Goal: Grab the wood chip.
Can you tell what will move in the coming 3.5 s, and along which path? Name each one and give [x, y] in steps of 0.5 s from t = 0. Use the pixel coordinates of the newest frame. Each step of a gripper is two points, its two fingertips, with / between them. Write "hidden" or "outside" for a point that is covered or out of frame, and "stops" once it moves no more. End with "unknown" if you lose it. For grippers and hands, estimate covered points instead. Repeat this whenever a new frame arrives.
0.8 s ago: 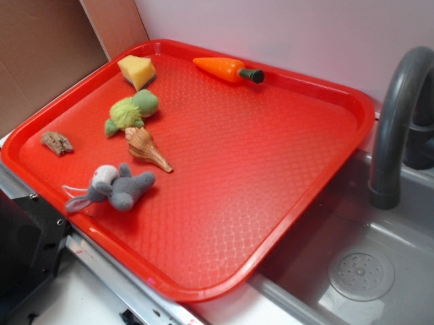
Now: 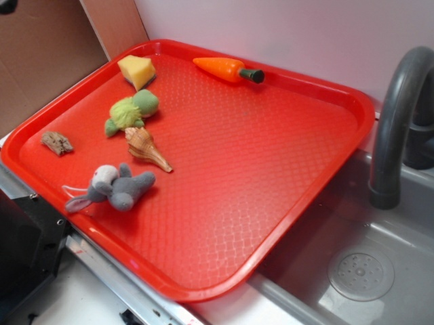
brown wood chip: [57, 143] [57, 143] [57, 143] [57, 143] [57, 143] [58, 137] [60, 127] [61, 119]
robot's right gripper: outside/[5, 5] outside/[24, 19] outside/[52, 44] [20, 110]/[69, 94] [31, 133]/[75, 115] [48, 147]/[88, 132] [65, 136]/[90, 136] [80, 91]/[100, 103]

